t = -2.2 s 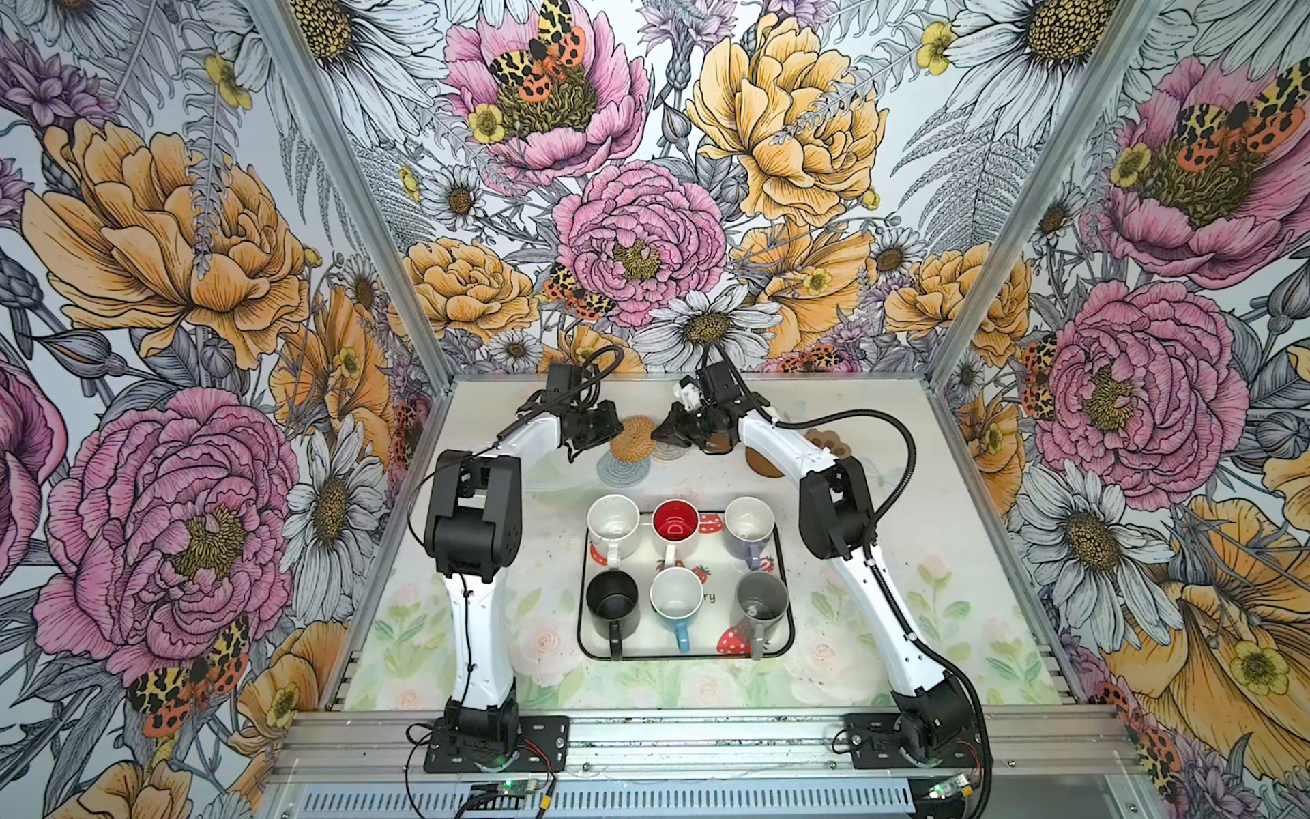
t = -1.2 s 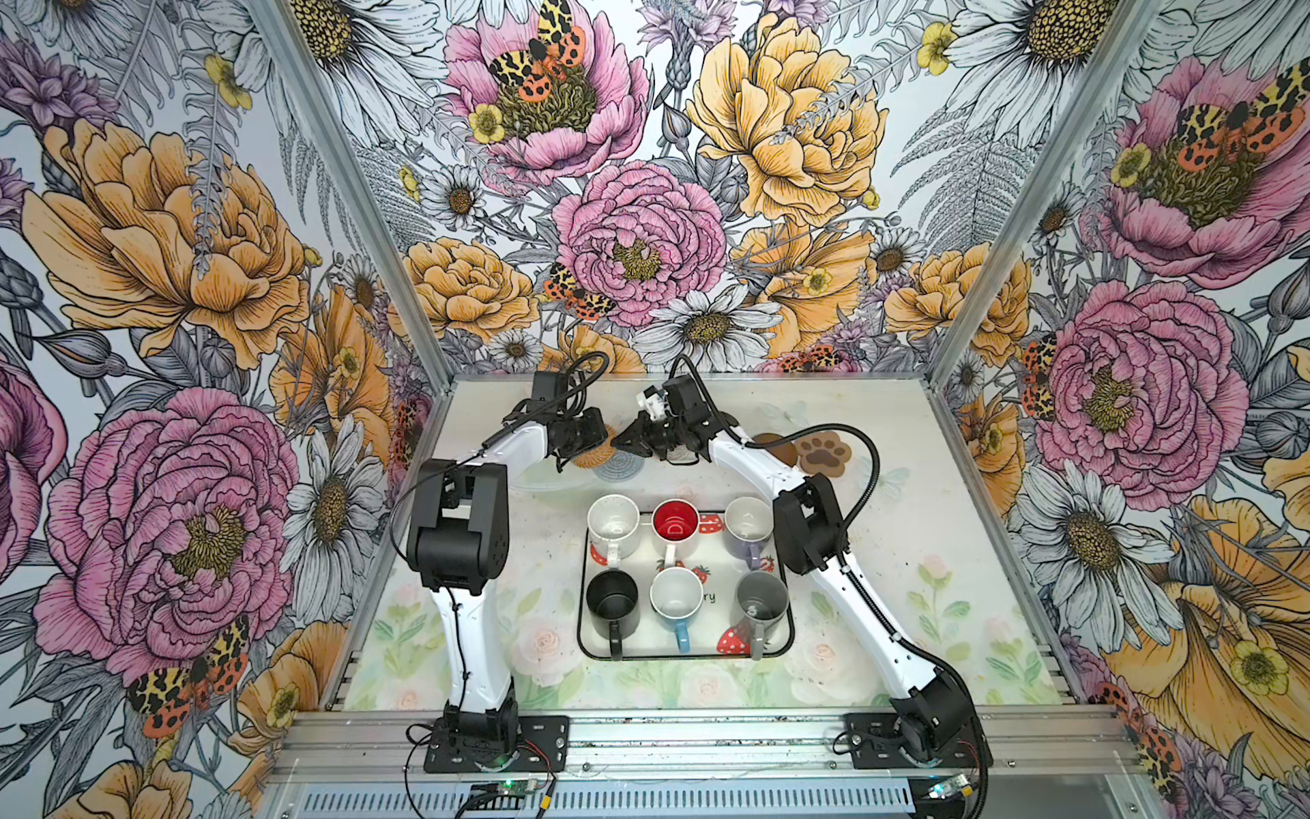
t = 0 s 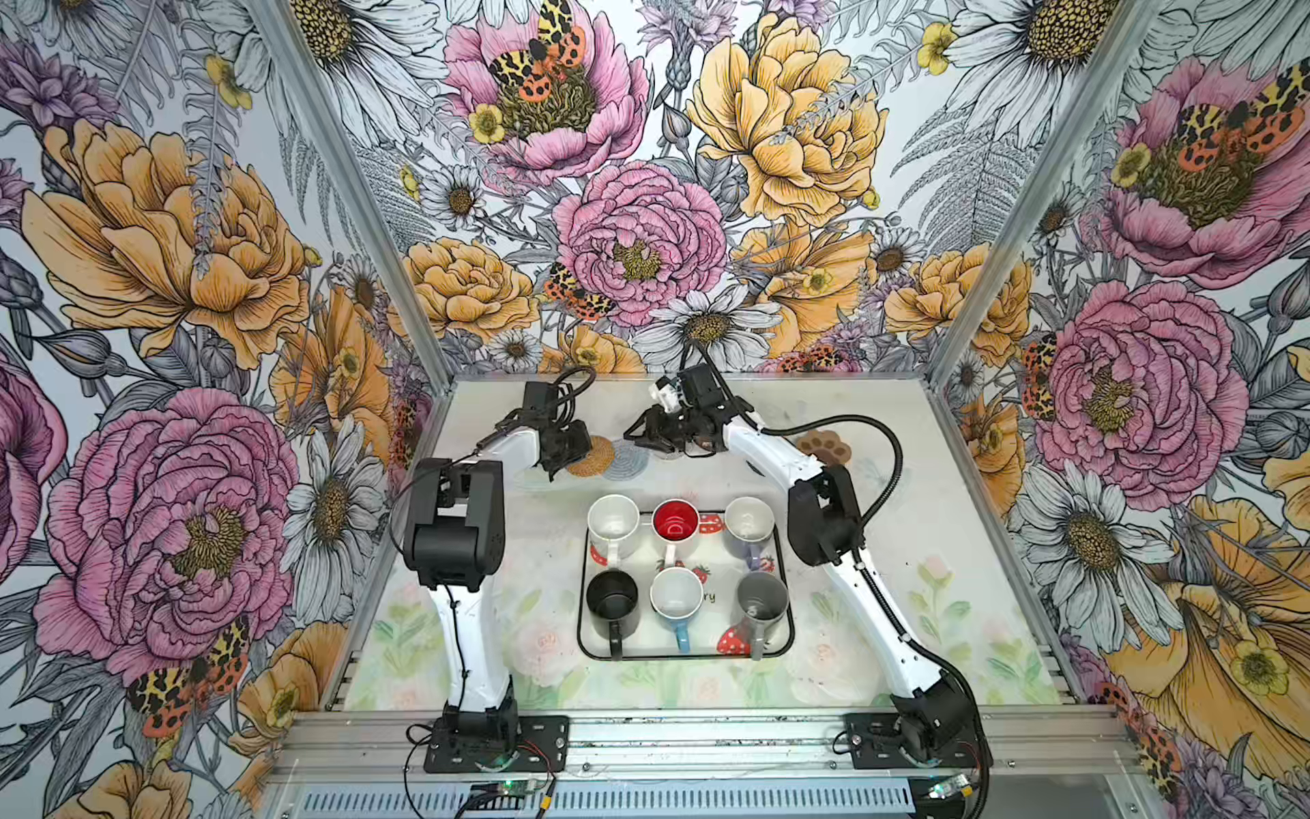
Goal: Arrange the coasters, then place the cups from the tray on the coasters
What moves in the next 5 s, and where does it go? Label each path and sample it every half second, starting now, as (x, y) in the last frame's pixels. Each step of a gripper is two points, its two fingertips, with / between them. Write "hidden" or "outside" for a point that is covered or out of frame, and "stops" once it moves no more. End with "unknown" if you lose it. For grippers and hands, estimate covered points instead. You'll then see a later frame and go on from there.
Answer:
left gripper: (589, 448)/(579, 459) (594, 452)/(584, 462) (593, 450)/(583, 460) (584, 448)/(574, 458) (571, 446)/(561, 457) (583, 430)/(574, 441) (608, 430)/(600, 439) (629, 440)/(621, 448) stops
right gripper: (622, 434)/(631, 442) (639, 443)/(647, 449) (644, 450)/(652, 456) (645, 455)/(653, 461) (645, 455)/(653, 461) (654, 431)/(662, 437) (661, 425)/(669, 431) (666, 431)/(674, 437) (667, 436)/(675, 442) (667, 439)/(675, 445) (665, 447)/(673, 452)

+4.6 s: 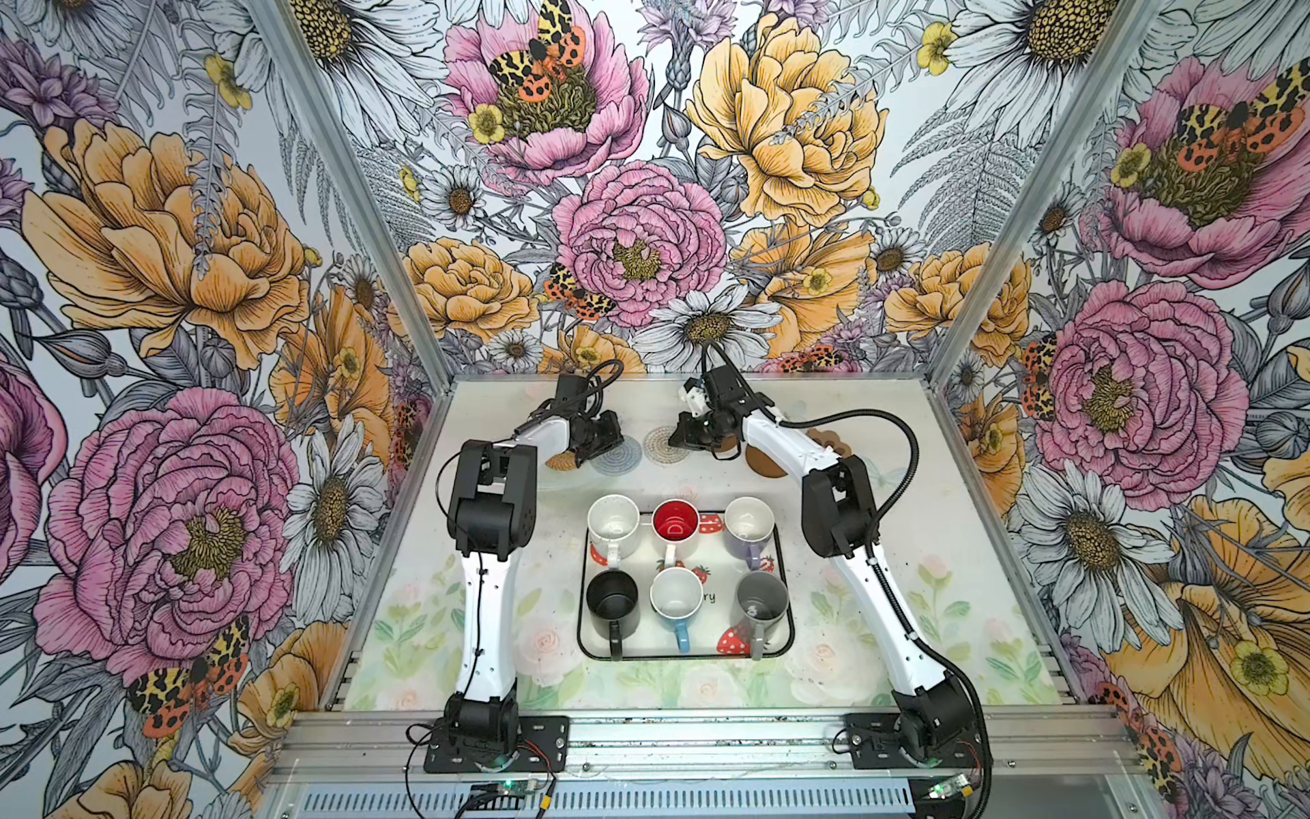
left gripper: (622, 438)/(614, 446) (622, 438)/(614, 446) (622, 438)/(614, 446) (622, 430)/(614, 438) (638, 412)/(630, 420) (657, 391)/(649, 399) (676, 391)/(669, 399) (695, 400)/(687, 408) (703, 407)/(695, 415) (707, 414)/(698, 421) (710, 420)/(702, 426)
right gripper: (667, 440)/(675, 446) (664, 449)/(672, 453) (663, 449)/(671, 455) (673, 422)/(681, 428) (701, 409)/(709, 415) (733, 401)/(741, 407) (728, 403)/(737, 409) (722, 407)/(730, 413) (721, 414)/(729, 421) (725, 420)/(733, 426) (728, 424)/(736, 430)

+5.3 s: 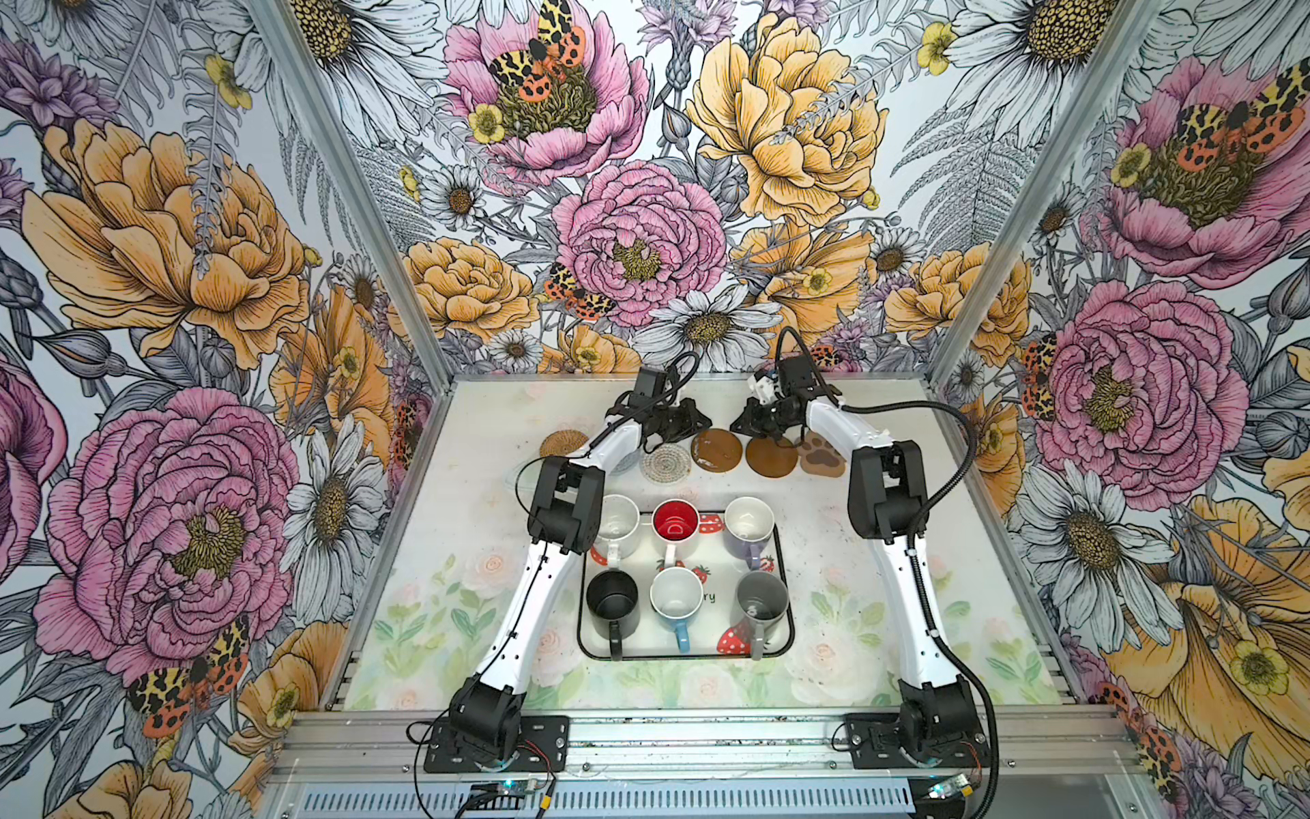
left gripper: (712, 422)/(704, 428) (712, 422)/(704, 428) (689, 389)/(681, 397) (670, 400)/(662, 407) (665, 435)/(656, 441) (662, 455)/(654, 459) (663, 451)/(655, 455) (662, 447)/(654, 451) (659, 443)/(651, 447) (661, 427)/(653, 433) (655, 399)/(647, 407)
right gripper: (729, 426)/(737, 432) (731, 426)/(739, 432) (728, 401)/(737, 407) (722, 394)/(730, 400) (715, 402)/(723, 409) (708, 412)/(716, 419) (705, 421)/(713, 427) (706, 422)/(714, 428) (706, 424)/(714, 430) (710, 403)/(718, 409) (743, 392)/(749, 402)

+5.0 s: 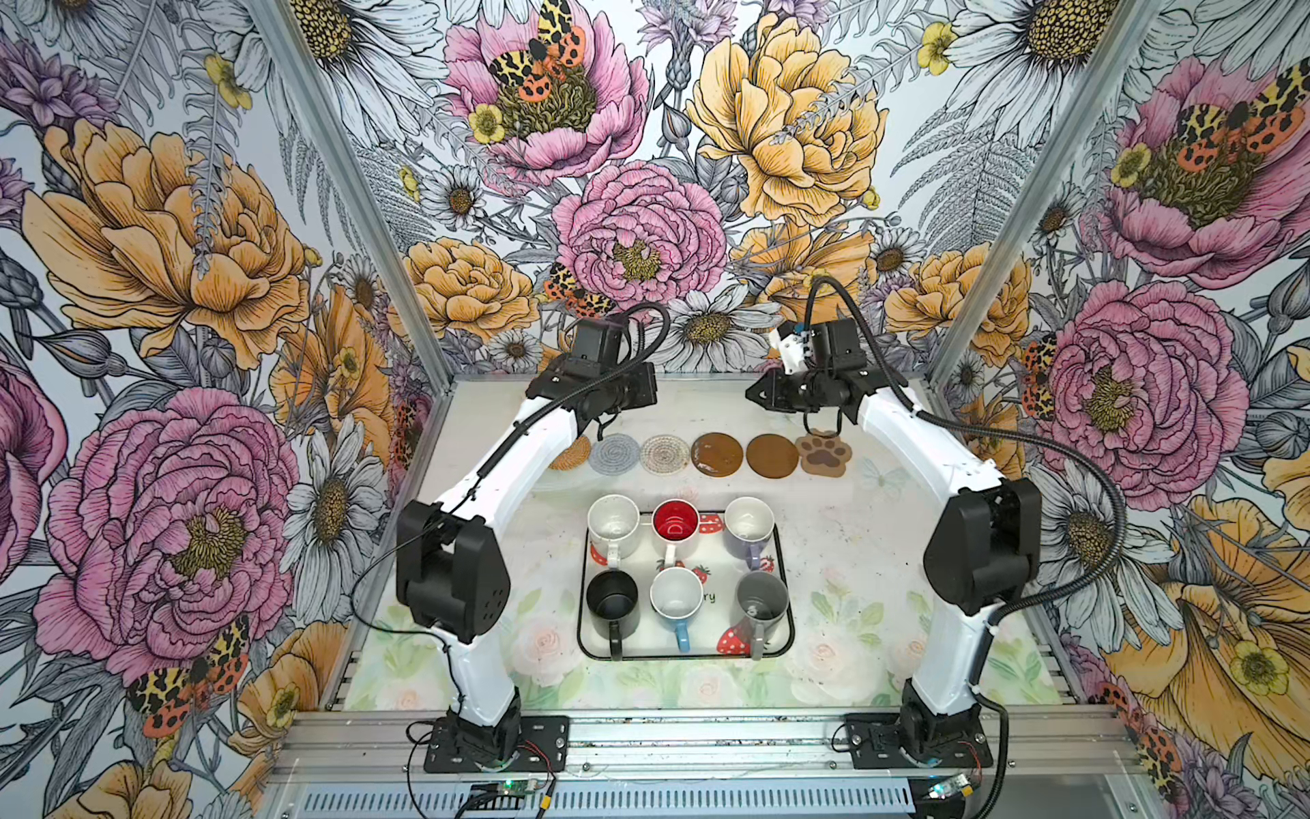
lavender mug: (747, 528) (747, 528) (747, 528) (747, 528) (747, 528) (747, 528) (747, 528) (745, 527) (745, 522) (745, 516) (745, 502)
left gripper: (655, 397)/(647, 405) (641, 444)/(629, 451) (637, 471)/(623, 477) stops
right gripper: (745, 391)/(751, 401) (755, 474)/(762, 487) (754, 532)/(762, 548) (748, 543)/(759, 560) (745, 549)/(758, 563) (747, 551)/(759, 563) (745, 554)/(756, 561) (743, 555)/(752, 559) (744, 551)/(752, 555) (745, 546)/(753, 551) (745, 534)/(754, 539)

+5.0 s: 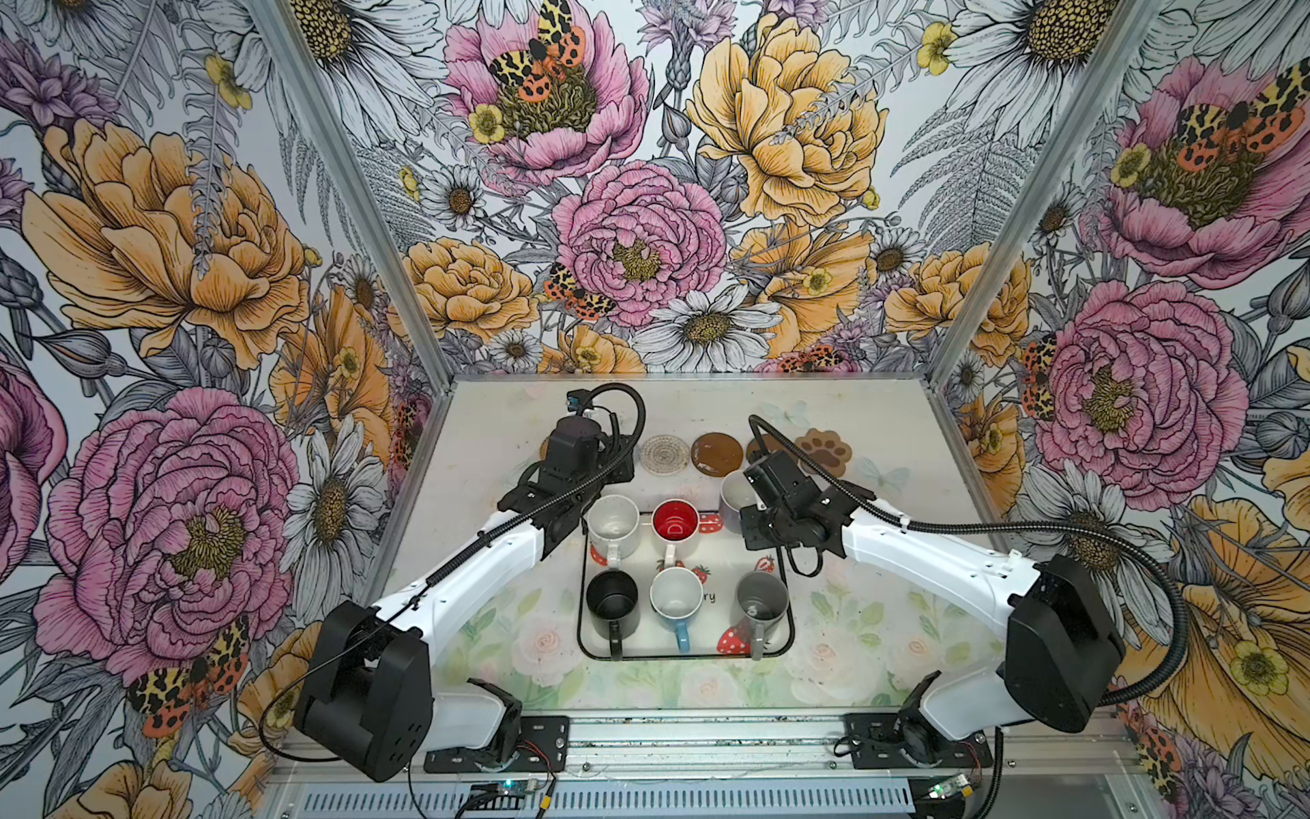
lavender mug: (745, 504) (760, 474) (794, 446) (817, 433) stops
right gripper: (745, 536)/(753, 541) (762, 504)/(771, 508) (794, 468)/(803, 473) (815, 446)/(823, 452) (824, 437)/(831, 445) stops

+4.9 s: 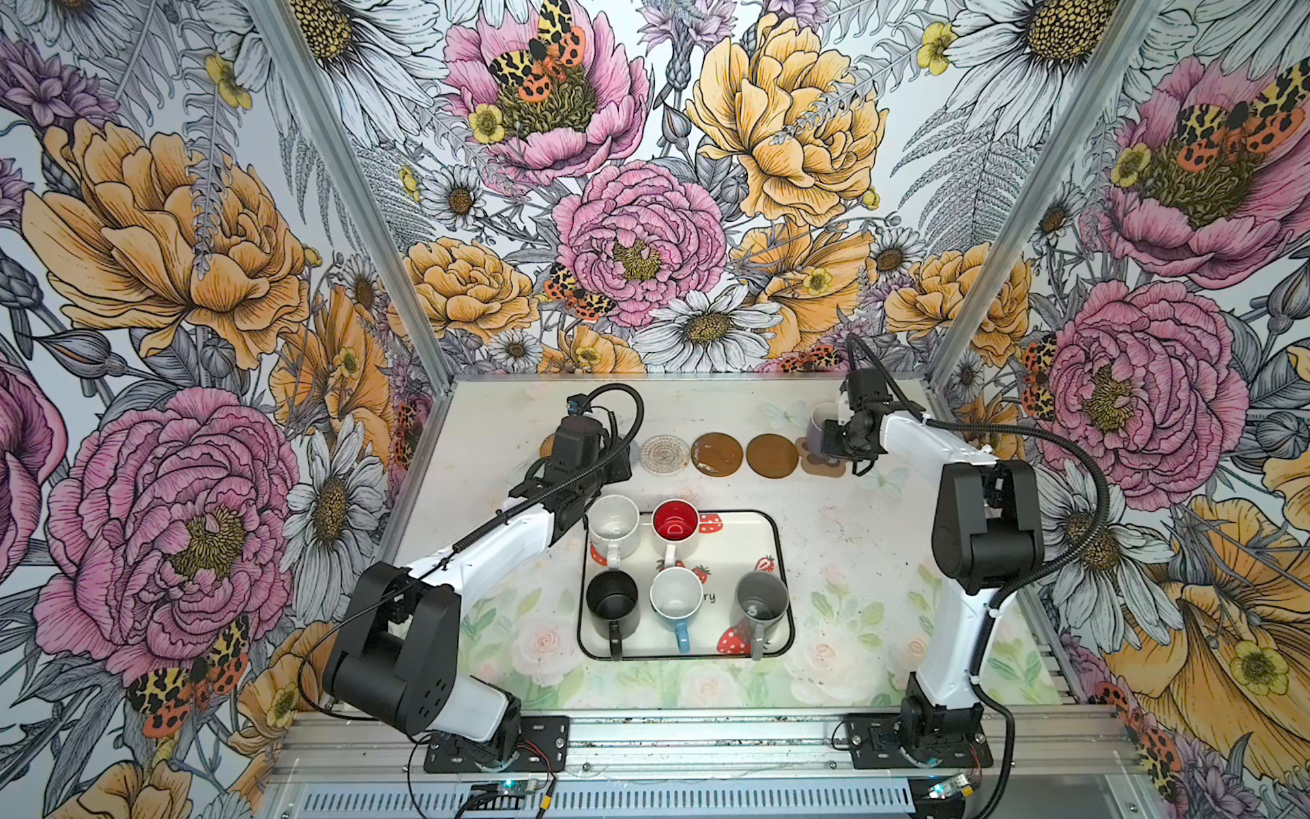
left gripper: (628, 473)/(614, 479) (628, 473)/(614, 479) (622, 473)/(608, 479) (635, 512)/(616, 516) (631, 549)/(611, 551) (629, 565)/(608, 567) stops
right gripper: (823, 436)/(829, 448) (827, 434)/(833, 450) (851, 403)/(851, 424) (757, 416)/(766, 436) (752, 425)/(760, 445) stops

